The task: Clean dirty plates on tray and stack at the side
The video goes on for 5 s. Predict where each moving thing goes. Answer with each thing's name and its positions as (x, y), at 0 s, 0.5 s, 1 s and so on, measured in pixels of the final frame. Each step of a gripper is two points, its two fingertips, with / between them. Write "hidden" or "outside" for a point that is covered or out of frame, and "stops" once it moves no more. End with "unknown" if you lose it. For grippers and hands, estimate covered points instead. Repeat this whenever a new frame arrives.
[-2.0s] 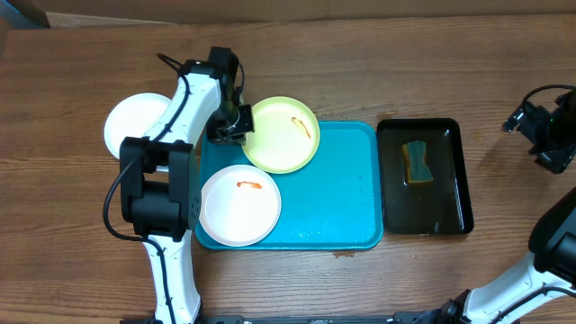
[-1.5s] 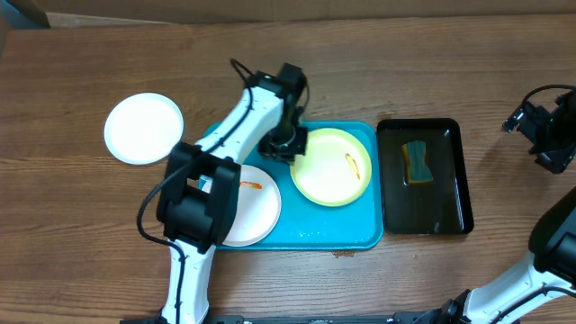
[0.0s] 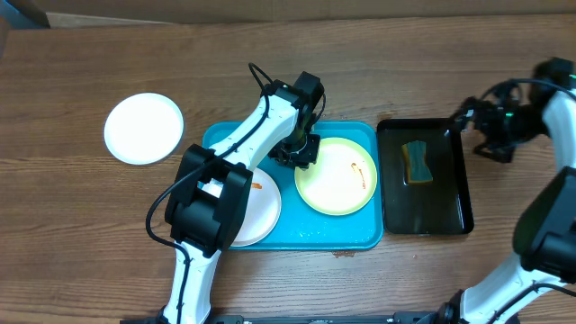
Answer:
green and yellow sponge: (417, 162) (417, 162) (417, 162) (416, 163) (413, 168) (412, 168) (411, 169) (411, 169) (412, 170) (414, 172) (416, 174)
robot's right gripper: (439, 128)/(469, 151) (405, 152)/(447, 160) (416, 155)/(435, 159) (401, 177)/(418, 178) (397, 172)/(425, 175) (404, 164)/(412, 165) (401, 170)/(420, 172) (401, 169)/(418, 170) (404, 170)/(414, 171) (410, 173)/(410, 173) (414, 170)/(414, 170)

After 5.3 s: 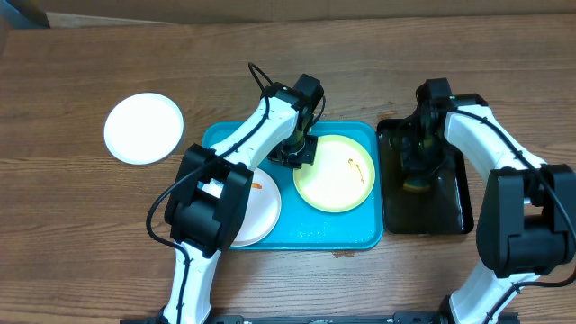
yellow plate: (334, 174) (323, 164) stops
green and yellow sponge: (417, 175) (430, 166) (434, 164) (434, 164) (424, 159) (407, 153) (349, 143) (351, 154) (354, 159) (345, 156) (335, 152)
robot's left gripper: (296, 167)/(296, 167) (285, 164)/(286, 164) stops
robot's right gripper: (416, 172)/(416, 172) (431, 155)/(432, 156) (436, 159)/(436, 159) (433, 159)/(434, 159) (427, 156)/(427, 156) (406, 144)/(406, 144) (347, 133)/(347, 133) (352, 145)/(352, 145) (356, 150)/(356, 150) (344, 160)/(344, 160) (329, 174)/(329, 174)

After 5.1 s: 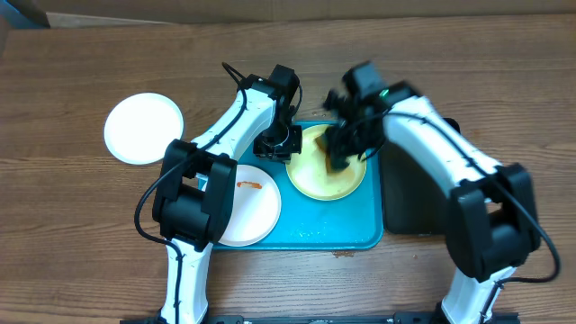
yellow plate: (326, 162) (326, 162) (326, 162) (324, 165) (321, 171) (334, 124) (377, 135) (409, 153) (427, 157) (389, 139) (236, 79)
green and yellow sponge: (332, 151) (382, 142) (408, 157) (418, 162) (418, 161) (418, 161) (418, 161) hidden hidden hidden (418, 161)
robot's left gripper: (288, 161)/(288, 161) (286, 161)/(289, 161) (287, 162)/(293, 162) (288, 166)/(295, 166) (282, 166)/(282, 166) (286, 108)/(286, 108) (346, 118)/(346, 118) (397, 127)/(398, 127) (413, 134)/(413, 134) (362, 115)/(362, 115) (183, 90)/(184, 90)
robot's right gripper: (332, 154)/(332, 154) (418, 137)/(418, 137) (416, 155)/(424, 156) (438, 120)/(469, 131) (495, 122)/(532, 148) (521, 130)/(556, 161) stops

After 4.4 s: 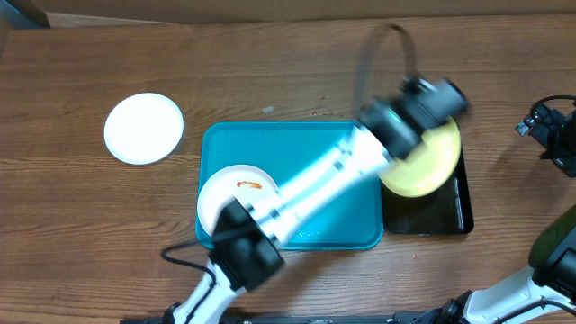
yellow plate: (419, 155) (266, 74) (116, 101) (124, 115) (140, 125) stops
white plate with sauce smear: (239, 205) (239, 205) (239, 205) (239, 205) (239, 205) (239, 205) (239, 205) (239, 205) (244, 201) (250, 194) (257, 187)
robot's left gripper: (383, 126)/(383, 126) (223, 84)/(223, 84) (81, 124)/(81, 124) (98, 145)/(99, 145) (126, 146)/(135, 137) (167, 139)/(178, 132) (189, 219)/(202, 212) (201, 247)/(210, 239) (206, 240)/(212, 235) (210, 240)/(212, 238) (221, 213)/(223, 211)

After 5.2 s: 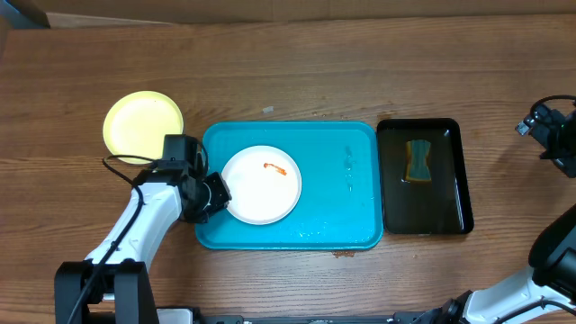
white plate with sauce smear: (260, 184) (260, 184) (260, 184) (260, 184) (260, 184) (260, 184) (261, 188) (267, 187) (279, 174) (290, 169) (295, 168)
robot's left gripper: (225, 203)/(227, 202) (219, 199)/(228, 195) (219, 203)/(226, 200) (223, 208)/(230, 205) (222, 206)/(229, 203) (220, 206)/(226, 203) (219, 207)/(225, 204) (225, 195)/(225, 195) (239, 180)/(239, 180) (251, 172)/(252, 172) (255, 174)/(256, 174)

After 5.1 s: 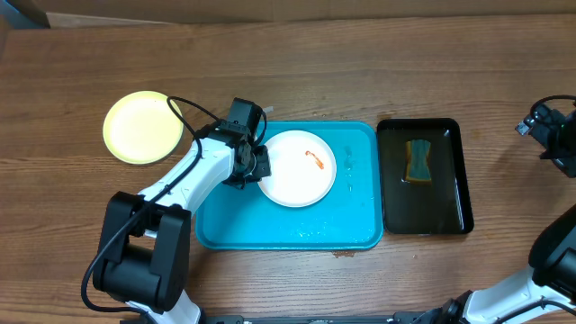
robot's right gripper: (521, 129)/(556, 161) (513, 120)/(544, 151) (449, 128)/(473, 146) (403, 142)/(436, 148) (411, 128)/(448, 135) (413, 129)/(450, 136) (401, 162)/(428, 167) (407, 172)/(423, 176) (408, 146)/(434, 151) (408, 149)/(434, 155) (413, 150)/(424, 153)

